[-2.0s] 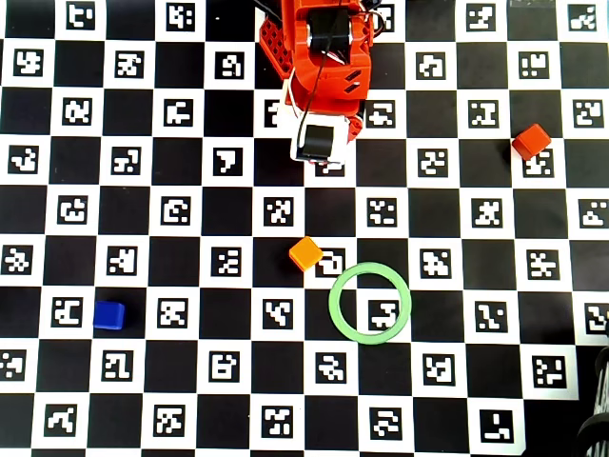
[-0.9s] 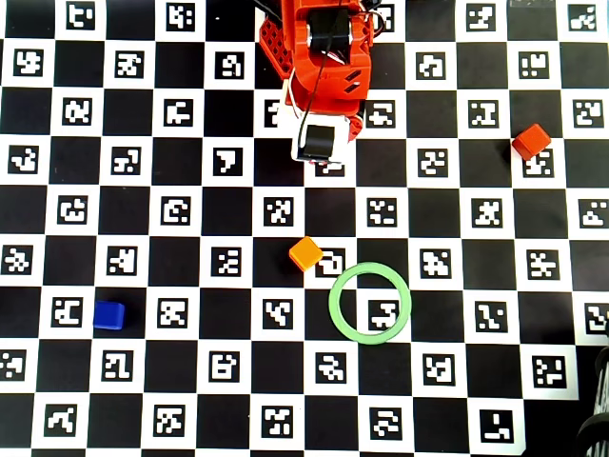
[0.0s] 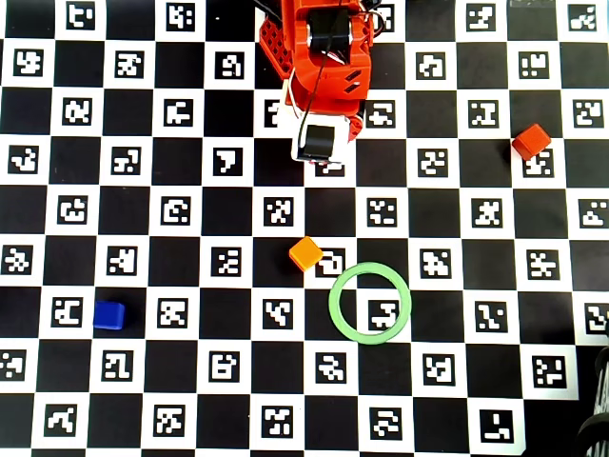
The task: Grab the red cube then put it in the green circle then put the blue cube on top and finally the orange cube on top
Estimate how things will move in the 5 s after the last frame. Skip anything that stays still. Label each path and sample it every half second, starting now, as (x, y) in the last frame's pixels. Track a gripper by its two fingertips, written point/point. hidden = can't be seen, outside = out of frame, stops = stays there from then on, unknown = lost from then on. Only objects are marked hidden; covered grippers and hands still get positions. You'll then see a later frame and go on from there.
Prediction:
red robot gripper: (325, 163)/(317, 162) (325, 163)/(317, 162) (325, 163)/(317, 162) (325, 163)/(317, 162) (325, 163)/(317, 162) (333, 161)/(324, 158) (372, 153)/(364, 147) (437, 150)/(432, 142) (496, 161)/(490, 151) (535, 156)/(528, 137) (551, 156)/(542, 120)

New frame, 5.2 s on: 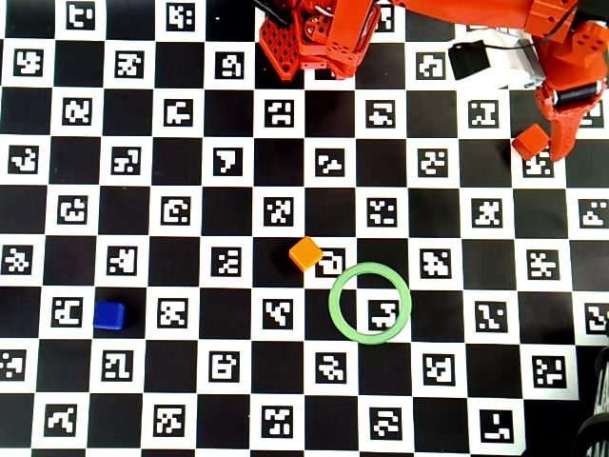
red robot gripper: (555, 160)/(544, 116) (549, 171)/(538, 123) (544, 182)/(531, 129) (548, 182)/(532, 129) (556, 179)/(534, 128) (556, 178)/(532, 129) (551, 178)/(526, 130) (553, 179)/(525, 131) (552, 175)/(524, 131) (547, 166)/(524, 131) (542, 156)/(524, 131)

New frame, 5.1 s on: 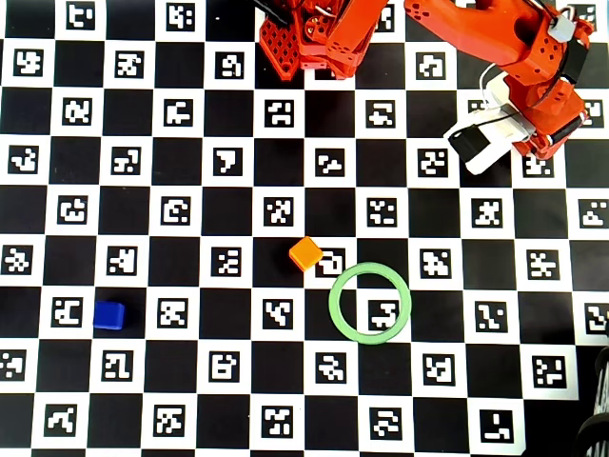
red cube: (531, 142) (534, 155) (536, 165) hidden hidden hidden hidden hidden hidden hidden hidden
red robot gripper: (540, 154)/(524, 131) (543, 169)/(527, 145) (535, 188)/(520, 163) (484, 227)/(474, 201) (433, 266)/(428, 240) (401, 300)/(399, 274) (388, 326)/(387, 300) (395, 332)/(392, 306) (378, 328)/(378, 301) (375, 323)/(375, 296) (374, 322)/(374, 295)

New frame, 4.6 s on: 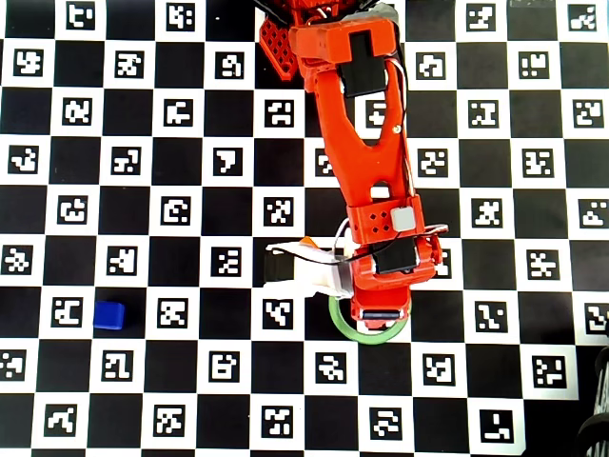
red robot gripper: (374, 322)/(374, 295) (374, 322)/(374, 295) (373, 330)/(374, 294) (372, 338)/(373, 294) (370, 345)/(372, 292) (365, 346)/(367, 288) (361, 348)/(363, 284) (316, 338)/(319, 268) (232, 323)/(237, 249) (164, 346)/(167, 276) (128, 353)/(132, 286)

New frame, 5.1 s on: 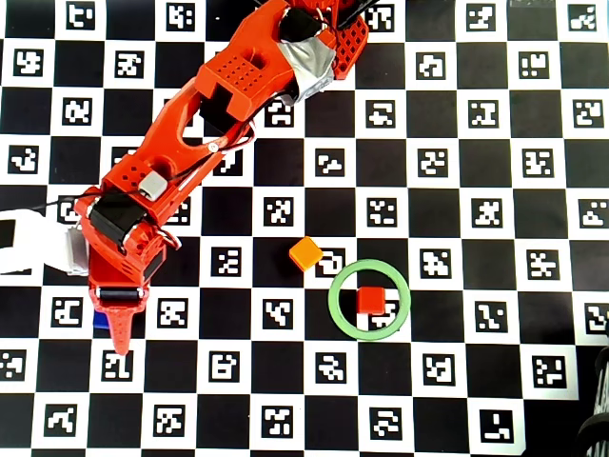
blue cube: (108, 315) (108, 315) (108, 315) hidden hidden (108, 315) (108, 315) (108, 315) (157, 301) (218, 284) (279, 267)
red robot gripper: (122, 353)/(127, 287) (105, 364)/(114, 298) (102, 368)/(111, 301) (100, 371)/(110, 302) (99, 371)/(109, 303) (103, 342)/(109, 303) (104, 331)/(109, 303) (105, 330)/(109, 303) (154, 317)/(158, 289) (215, 300)/(220, 272) (277, 283)/(281, 255)

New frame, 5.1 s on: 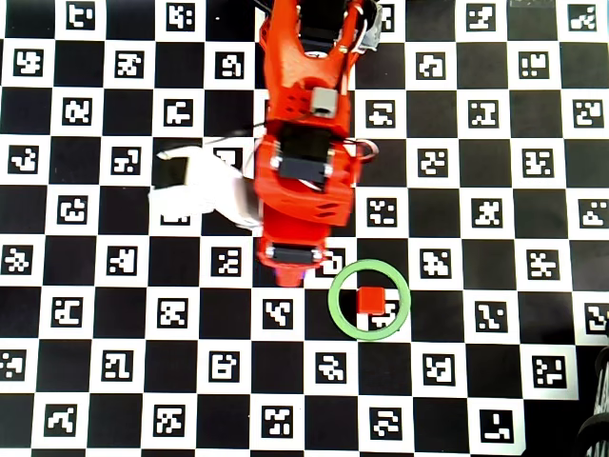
red robot gripper: (289, 280)/(293, 251) (348, 286)/(349, 258) (407, 292)/(404, 265) (402, 307)/(399, 280) (390, 314)/(389, 286) (378, 318)/(378, 290) stops

